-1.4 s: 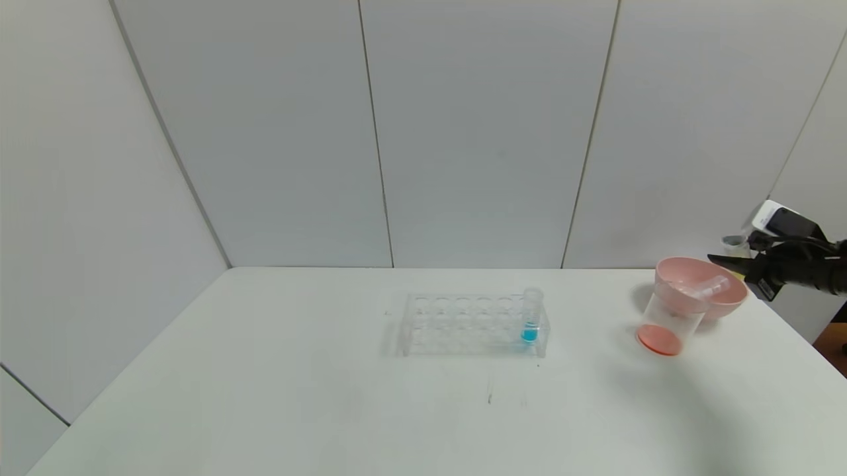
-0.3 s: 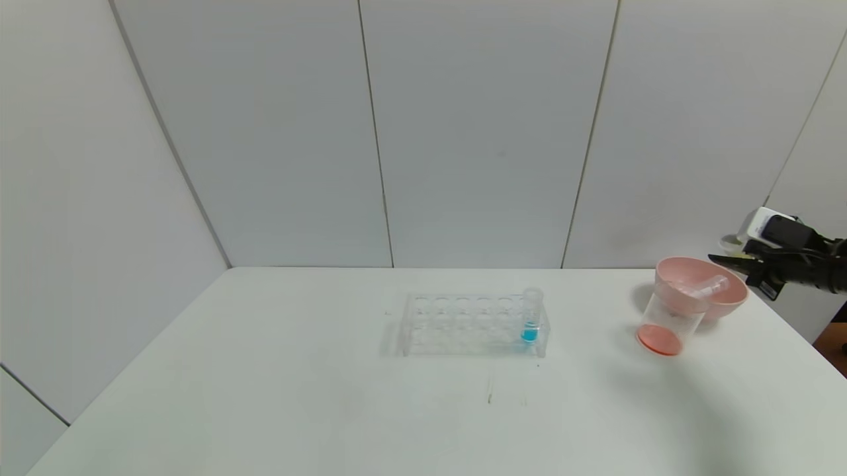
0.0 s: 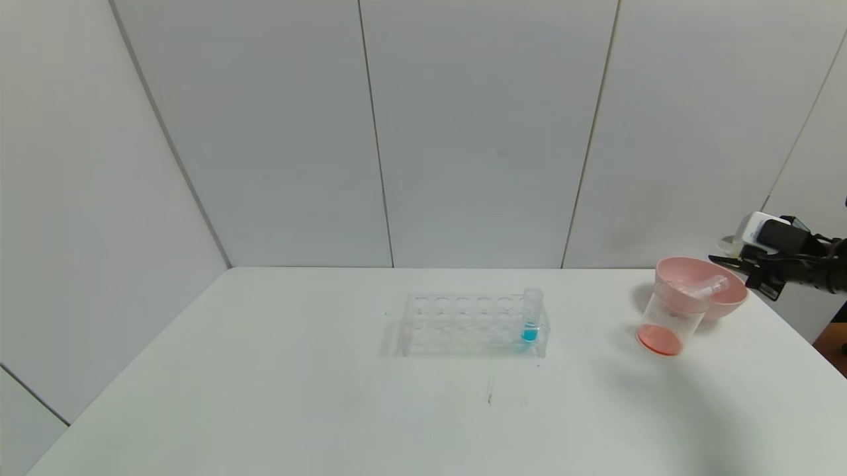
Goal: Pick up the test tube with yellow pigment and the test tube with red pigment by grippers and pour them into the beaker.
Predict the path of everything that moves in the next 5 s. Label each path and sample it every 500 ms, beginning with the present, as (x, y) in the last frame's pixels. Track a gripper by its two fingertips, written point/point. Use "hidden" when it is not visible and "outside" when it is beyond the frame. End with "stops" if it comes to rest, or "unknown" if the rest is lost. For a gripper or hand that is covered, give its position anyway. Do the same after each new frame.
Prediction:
test tube with yellow pigment: (735, 253) (729, 256) (724, 258) (720, 261) (718, 263) (716, 263) stops
robot's right gripper: (716, 260)/(724, 244) (723, 265)/(728, 248) (713, 268)/(716, 251) (711, 271)/(713, 254) (711, 272)/(712, 255) (709, 271)/(709, 254) (708, 273)/(707, 256) (708, 273)/(706, 257) (707, 271)/(705, 254) stops

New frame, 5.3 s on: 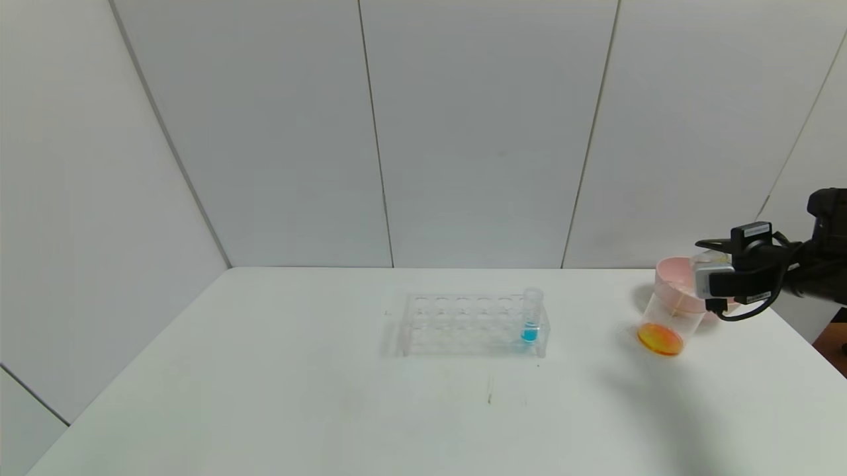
test tube with yellow pigment: (711, 260) (709, 259) (708, 258) (707, 257) (705, 257) (711, 249) (716, 241) (720, 236) (721, 243) (720, 255) (706, 273)
robot's right gripper: (703, 265)/(702, 248) (702, 264)/(701, 247) (701, 262)/(699, 245) (701, 260)/(699, 243) (700, 259)/(698, 243) (701, 254)/(706, 237) (698, 234)/(714, 226) (698, 231)/(715, 227) (700, 238)/(717, 234) (698, 249)/(726, 244) (706, 243)/(753, 237)

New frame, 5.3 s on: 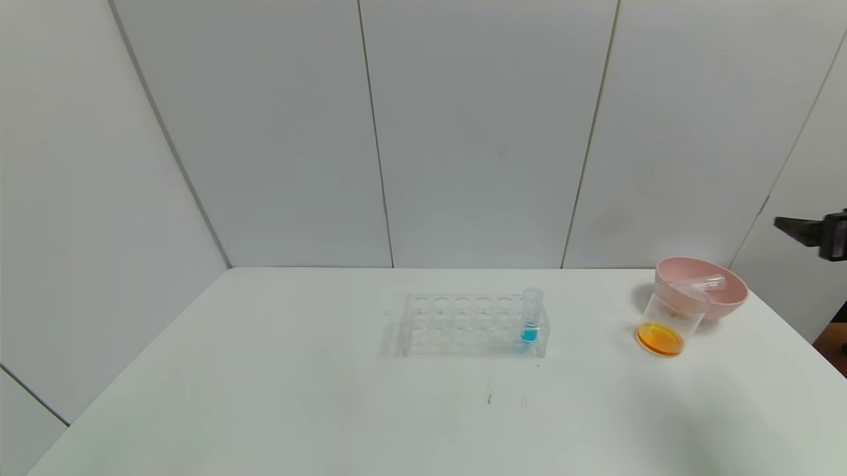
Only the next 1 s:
robot's right gripper: (794, 225)/outside outside outside

